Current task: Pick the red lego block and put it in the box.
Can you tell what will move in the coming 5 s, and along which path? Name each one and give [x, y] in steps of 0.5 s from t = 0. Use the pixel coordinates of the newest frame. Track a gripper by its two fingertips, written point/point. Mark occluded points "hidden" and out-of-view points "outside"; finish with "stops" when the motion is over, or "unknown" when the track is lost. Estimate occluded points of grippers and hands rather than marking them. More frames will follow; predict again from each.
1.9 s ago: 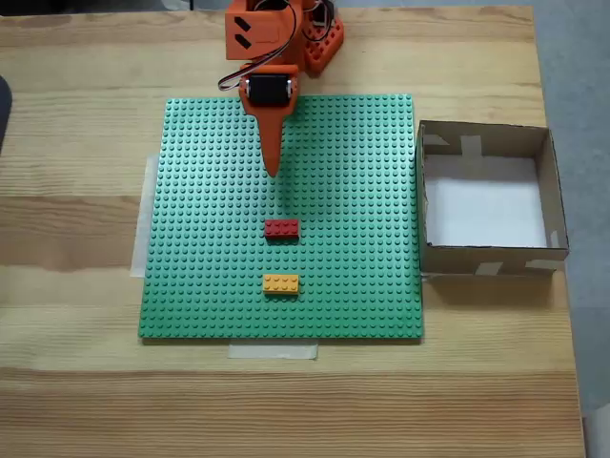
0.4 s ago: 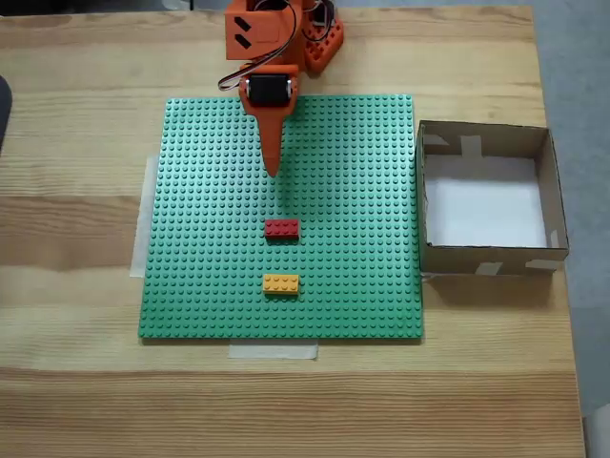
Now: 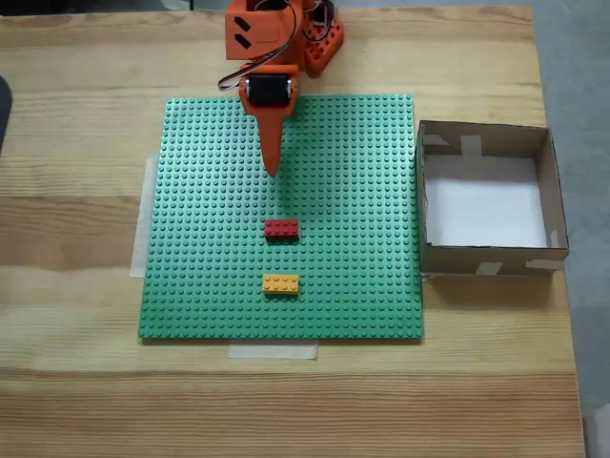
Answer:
gripper: [273, 181]/[273, 181] [273, 181]/[273, 181] [273, 181]/[273, 181] [273, 181]/[273, 181] [273, 181]/[273, 181] [273, 181]/[273, 181] [273, 181]/[273, 181] [273, 181]/[273, 181] [273, 179]/[273, 179] [269, 161]/[269, 161] [264, 161]/[264, 161]

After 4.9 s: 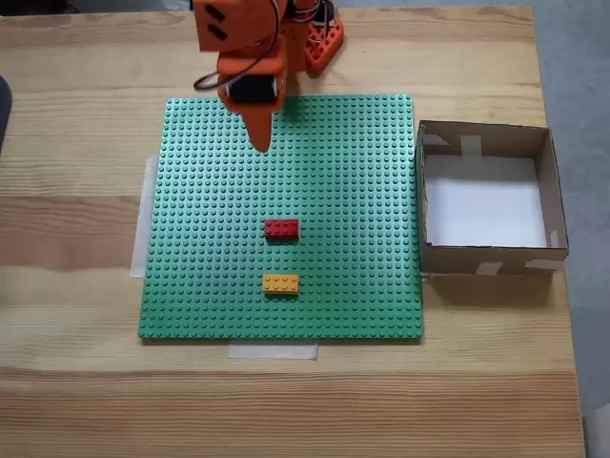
red lego block: [281, 229] [281, 229] [281, 229] [281, 229] [281, 229] [282, 227] [282, 226] [280, 198] [354, 145] [432, 96] [476, 102]
gripper: [265, 155]/[265, 155] [265, 184]/[265, 184] [274, 214]/[274, 223] [284, 211]/[284, 239] [283, 218]/[283, 247] [283, 224]/[283, 248] [284, 224]/[284, 234] [278, 203]/[278, 213] [347, 148]/[350, 154] [429, 102]/[436, 106] [477, 105]/[486, 110]

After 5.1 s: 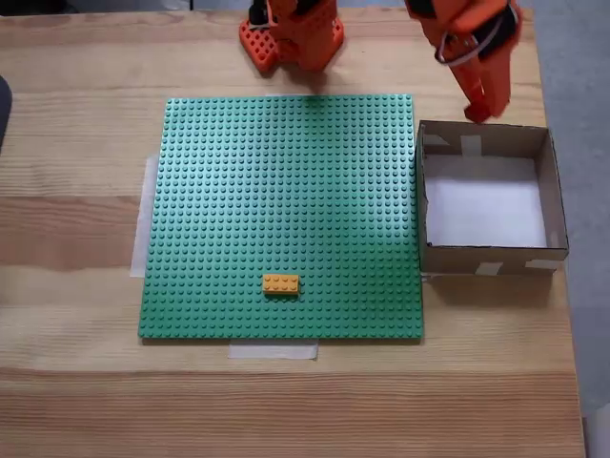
red lego block: [483, 106] [498, 149] [494, 170] [489, 197] [488, 212] [487, 219] stops
gripper: [485, 111]/[495, 116] [500, 149]/[510, 156] [491, 172]/[500, 179] [493, 203]/[503, 210] [489, 219]/[498, 225] [487, 217]/[504, 229] [502, 201]/[517, 208] [470, 191]/[470, 191] [329, 209]/[329, 209] [248, 171]/[247, 171] [247, 135]/[247, 135]

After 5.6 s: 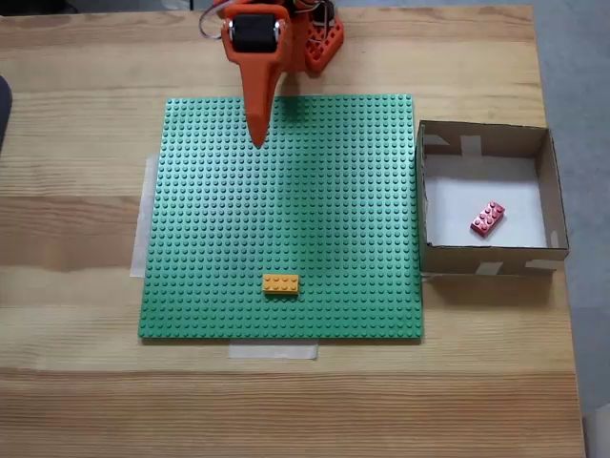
gripper: [258, 147]/[258, 147] [263, 167]/[263, 167] [266, 183]/[266, 183] stops

